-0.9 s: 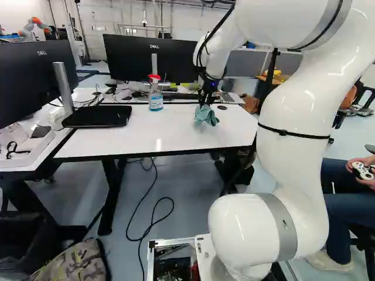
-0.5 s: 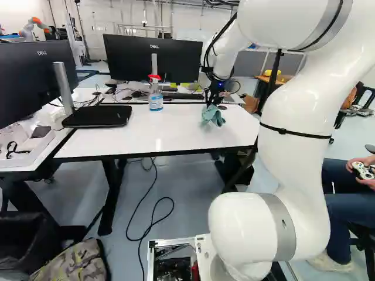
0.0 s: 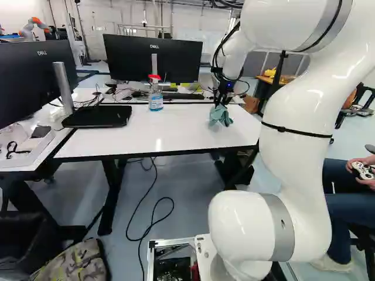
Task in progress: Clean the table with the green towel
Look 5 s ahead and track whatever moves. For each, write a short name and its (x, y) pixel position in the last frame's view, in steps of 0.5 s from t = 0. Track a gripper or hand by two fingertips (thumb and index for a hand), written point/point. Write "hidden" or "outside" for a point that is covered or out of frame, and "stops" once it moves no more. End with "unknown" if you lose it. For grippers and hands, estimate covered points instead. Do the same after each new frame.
green towel: (220, 115) (228, 116) (236, 116) (241, 118) (244, 120) (240, 127) stops
robot's right gripper: (216, 112)/(218, 112) (224, 112)/(227, 112) (232, 112)/(234, 112) (240, 113)/(243, 113) (243, 113)/(246, 113) (237, 110)/(253, 114) (234, 108)/(257, 113) (232, 109)/(254, 113) (227, 109)/(249, 114) (221, 111)/(243, 115) (212, 114)/(234, 116)

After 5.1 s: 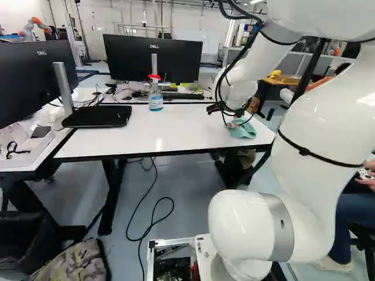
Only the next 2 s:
human hand on the right: (369, 173)/(356, 180) (373, 180)/(364, 183) outside outside outside
robot's right gripper: (210, 114)/(233, 117) (202, 119)/(226, 120) (197, 123)/(221, 123) (194, 126)/(219, 126) (193, 128)/(218, 128)

